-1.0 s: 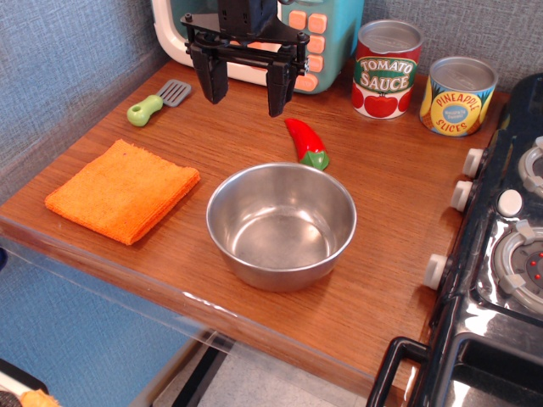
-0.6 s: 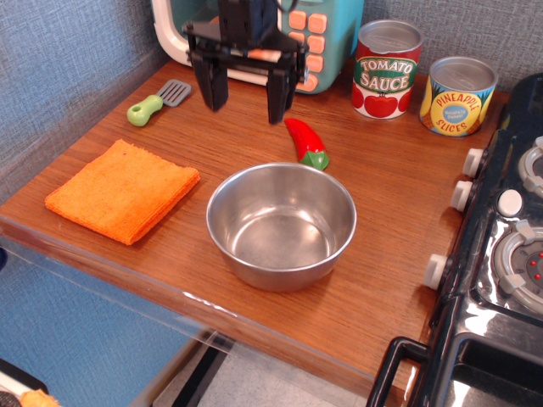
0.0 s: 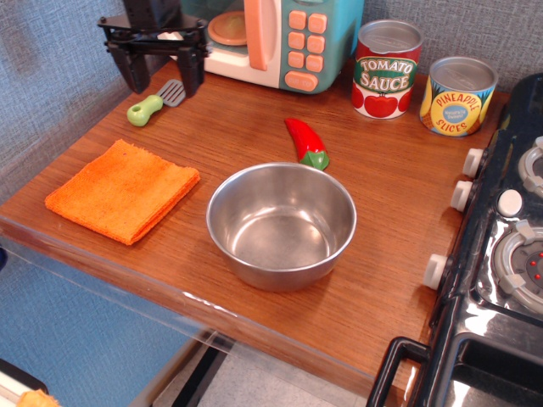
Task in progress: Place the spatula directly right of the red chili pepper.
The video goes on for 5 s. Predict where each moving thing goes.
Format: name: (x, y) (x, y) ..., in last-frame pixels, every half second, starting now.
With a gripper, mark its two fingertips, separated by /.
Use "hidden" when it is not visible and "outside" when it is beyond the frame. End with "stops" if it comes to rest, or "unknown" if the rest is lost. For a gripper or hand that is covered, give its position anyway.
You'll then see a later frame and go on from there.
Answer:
green-handled spatula: (160, 102) (160, 101) (160, 100) (163, 80) (166, 59) (277, 54) (403, 109) (414, 143) (353, 149) (364, 160) (372, 159)
black robot gripper: (139, 92)/(192, 95) (132, 100)/(171, 107) (142, 104)/(166, 112) (146, 87)/(172, 93) (151, 70)/(177, 74) (262, 62)/(288, 68) (384, 116)/(413, 125) (395, 156)/(426, 163) (338, 159)/(367, 165) (347, 171)/(374, 177) (355, 170)/(381, 176)

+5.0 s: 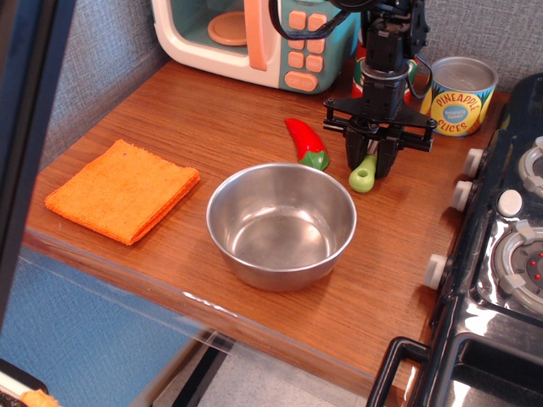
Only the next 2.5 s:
black robot gripper: (355, 170)/(381, 176) (342, 155)/(393, 166) (305, 76)/(368, 83) (215, 102)/(264, 113) (202, 109)/(247, 123) (202, 109)/(247, 123)

